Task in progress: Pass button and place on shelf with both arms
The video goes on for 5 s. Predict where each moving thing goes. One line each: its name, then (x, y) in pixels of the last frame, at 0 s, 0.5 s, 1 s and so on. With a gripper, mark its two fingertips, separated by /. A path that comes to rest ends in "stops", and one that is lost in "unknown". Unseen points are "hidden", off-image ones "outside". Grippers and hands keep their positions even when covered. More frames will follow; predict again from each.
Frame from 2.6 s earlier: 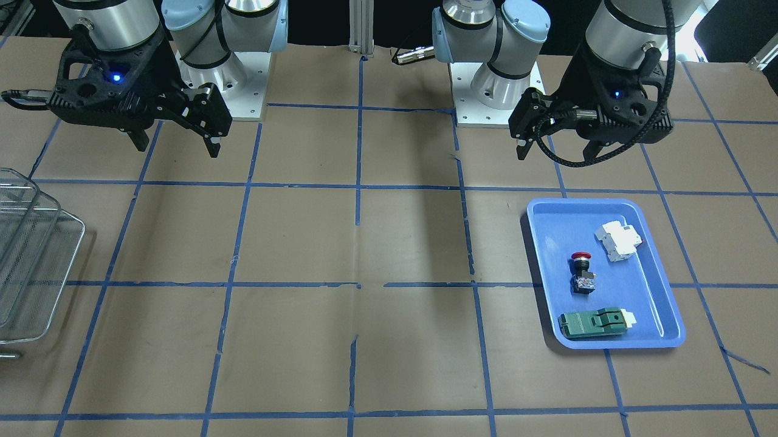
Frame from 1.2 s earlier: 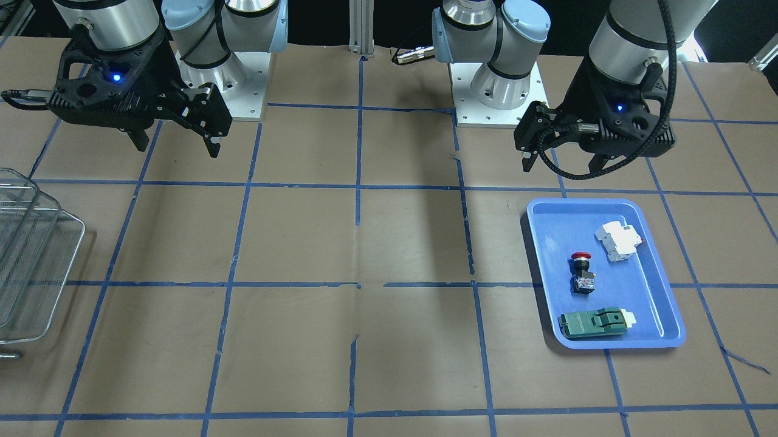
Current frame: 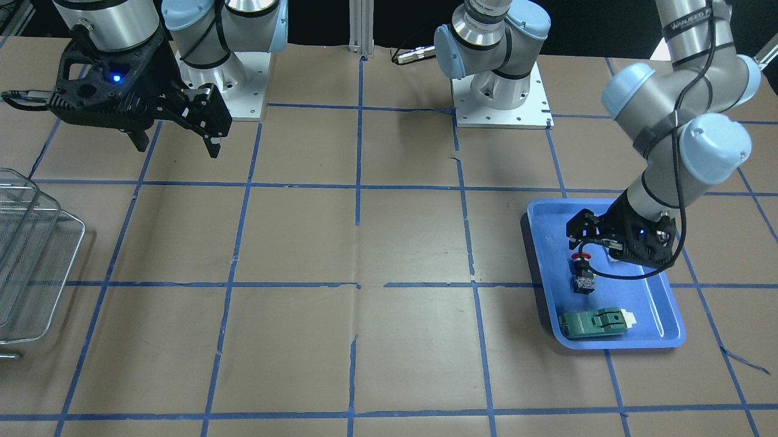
red-capped black push button: (582, 273) (582, 273) (582, 273) (582, 273) (582, 273) (520, 248) (451, 219) (389, 195) (343, 173) (309, 155) (311, 155)
robot's left gripper: (614, 263)/(570, 253) (605, 263)/(564, 252) (600, 263)/(561, 254) (594, 262)/(563, 257) (589, 263)/(571, 260) (554, 246)/(535, 240) (456, 209)/(441, 200) (352, 165)/(340, 152) (313, 142)/(306, 127) (307, 140)/(302, 123) (307, 139)/(304, 121)
robot's right gripper: (213, 152)/(147, 146) (213, 152)/(147, 146) (213, 152)/(147, 146) (213, 152)/(147, 146) (213, 152)/(147, 146) (213, 152)/(147, 146) (213, 152)/(147, 146) (213, 154)/(146, 148) (230, 157)/(169, 156) (260, 167)/(206, 172) (302, 168)/(256, 178)

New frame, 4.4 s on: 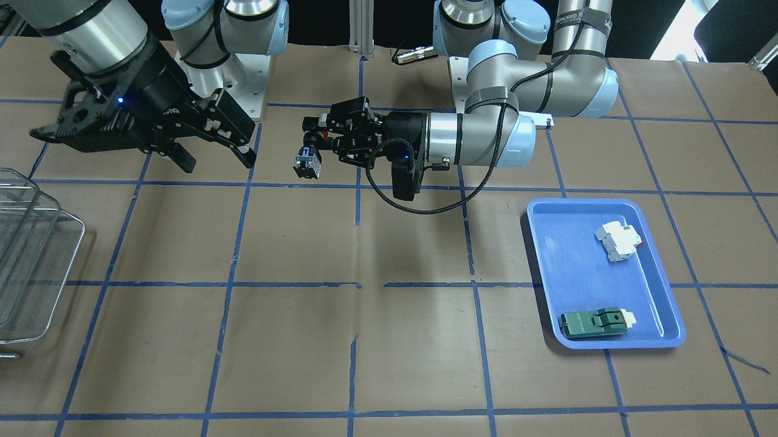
red-capped black push button: (309, 155) (310, 155) (311, 155) (311, 155) (311, 155) (301, 157) (285, 159) (268, 161) (161, 184) (41, 209) hidden
robot's left gripper: (308, 141)/(302, 124) (307, 139)/(304, 121) (307, 139)/(305, 121) (307, 139)/(305, 122) (307, 139)/(305, 122) (308, 141)/(305, 119) (317, 149)/(312, 112) (364, 183)/(359, 151) (422, 220)/(393, 201) (489, 205)/(442, 199) (554, 169)/(497, 168)
robot's right gripper: (250, 163)/(195, 167) (293, 170)/(245, 180) (319, 165)/(275, 174) (338, 158)/(292, 168) (335, 163)/(302, 171) (330, 167)/(310, 171) (327, 168)/(311, 171) (290, 176)/(273, 179) (149, 193)/(127, 195) (31, 226)/(7, 228) outside

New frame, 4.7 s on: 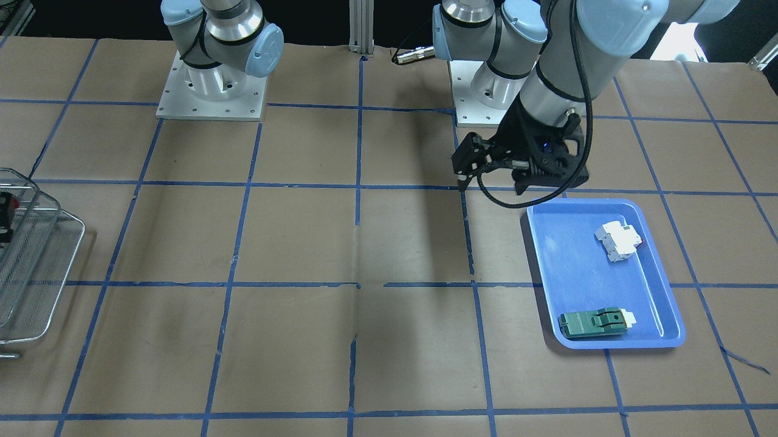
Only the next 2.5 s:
robot's left gripper: (515, 191)/(463, 188) (558, 167)/(501, 167) (561, 155)/(503, 153) (562, 150)/(504, 147) stops
robot's right gripper: (7, 236)/outside outside outside (58, 183)/outside (164, 164)/(97, 156) (188, 167)/(121, 159)

